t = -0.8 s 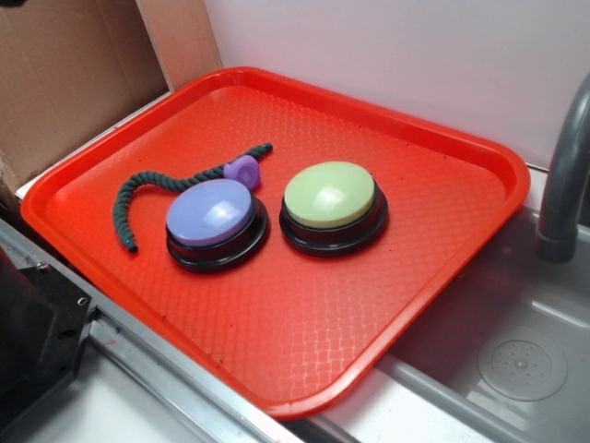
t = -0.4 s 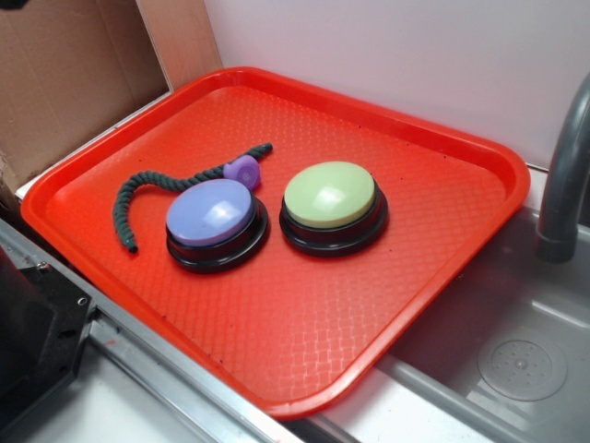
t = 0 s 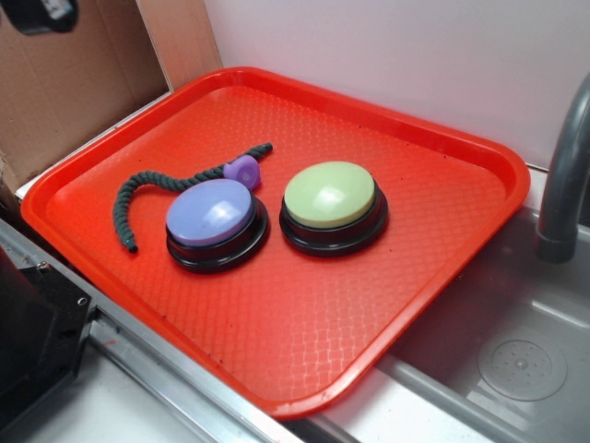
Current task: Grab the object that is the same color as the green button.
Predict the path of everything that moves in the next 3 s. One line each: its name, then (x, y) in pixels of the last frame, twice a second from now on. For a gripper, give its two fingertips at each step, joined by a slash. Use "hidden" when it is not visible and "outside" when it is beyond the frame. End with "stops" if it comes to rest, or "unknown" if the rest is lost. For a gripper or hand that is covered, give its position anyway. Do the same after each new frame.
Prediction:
dark green rope: (173, 185) (173, 185) (174, 184) (174, 184) (175, 184) (172, 183) (170, 158)
robot's right gripper: outside/(56, 28) (34, 108)/(104, 89) (69, 169)/(135, 153) (84, 213)/(147, 196) (94, 219)/(148, 203) (114, 210)/(138, 203) (112, 182)/(129, 179)

